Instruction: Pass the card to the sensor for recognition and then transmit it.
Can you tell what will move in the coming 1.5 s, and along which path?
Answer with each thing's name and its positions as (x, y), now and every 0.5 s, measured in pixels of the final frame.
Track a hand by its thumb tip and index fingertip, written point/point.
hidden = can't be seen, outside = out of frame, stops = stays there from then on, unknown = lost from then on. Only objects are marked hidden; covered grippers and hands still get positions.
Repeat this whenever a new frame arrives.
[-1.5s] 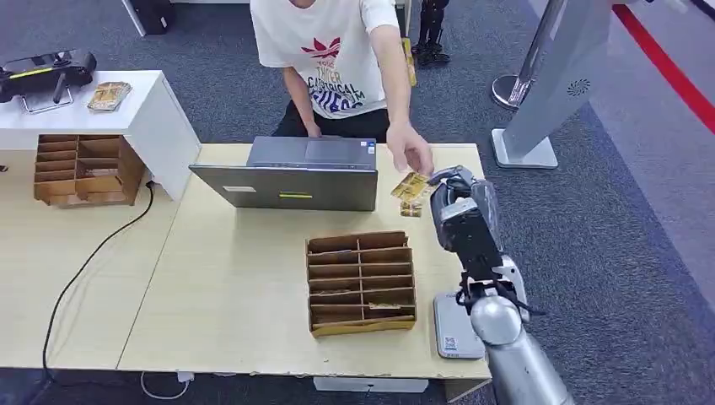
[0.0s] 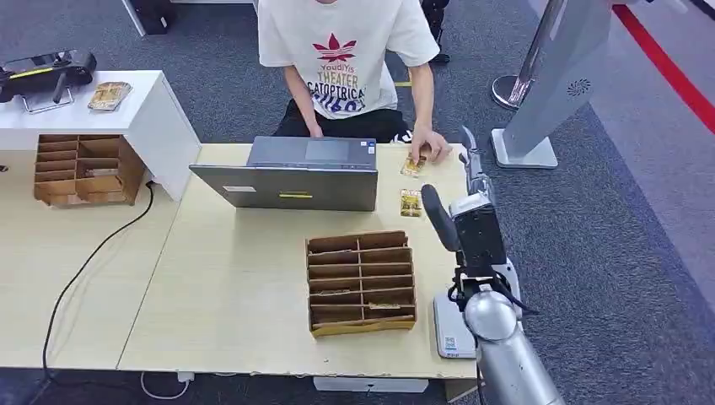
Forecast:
five-fingered robot hand: (427, 187)/(464, 128) (490, 195)/(465, 141) (492, 204)/(463, 150) (486, 267)/(454, 219)
human hand: (414, 161)/(430, 160) (351, 131)/(354, 140) (335, 136)/(336, 147) (335, 134)/(335, 143)

